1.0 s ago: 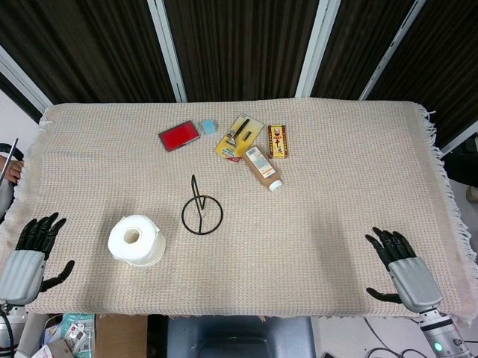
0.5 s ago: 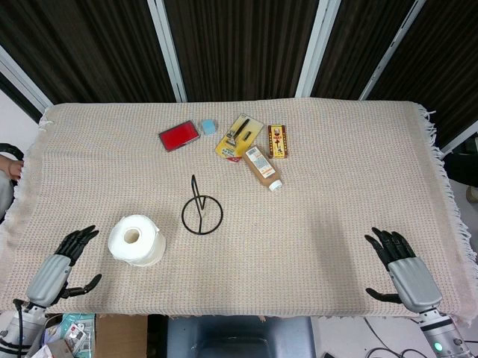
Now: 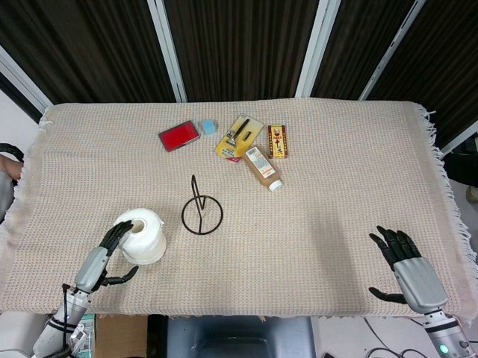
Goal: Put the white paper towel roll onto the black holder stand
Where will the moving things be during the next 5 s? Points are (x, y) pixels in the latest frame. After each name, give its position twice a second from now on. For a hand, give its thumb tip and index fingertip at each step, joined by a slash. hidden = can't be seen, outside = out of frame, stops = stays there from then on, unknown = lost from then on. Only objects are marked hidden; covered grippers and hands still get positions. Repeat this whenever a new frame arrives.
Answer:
white paper towel roll: (140, 236) (142, 231) (137, 226) (126, 209) (139, 168) (176, 157) (188, 164) (194, 172) (197, 178) (202, 208) (202, 208)
left robot hand: (137, 267)/(132, 225) (142, 253)/(131, 213) (134, 237)/(128, 212) (122, 225)/(114, 198) (134, 192)/(121, 158) (171, 180)/(163, 146) (184, 186)/(178, 154) (190, 192)/(187, 162) (193, 193)/(179, 148) (175, 207)/(163, 162) (103, 248)/(99, 209)
right robot hand: (370, 289)/(370, 234) (371, 289)/(371, 233) (371, 290)/(372, 234) (371, 291)/(371, 235) (372, 291)/(373, 235) (375, 288)/(378, 233) (377, 286)/(382, 230) (378, 287)/(382, 231) (378, 287)/(382, 231) (377, 288)/(380, 232) (373, 292)/(374, 236)

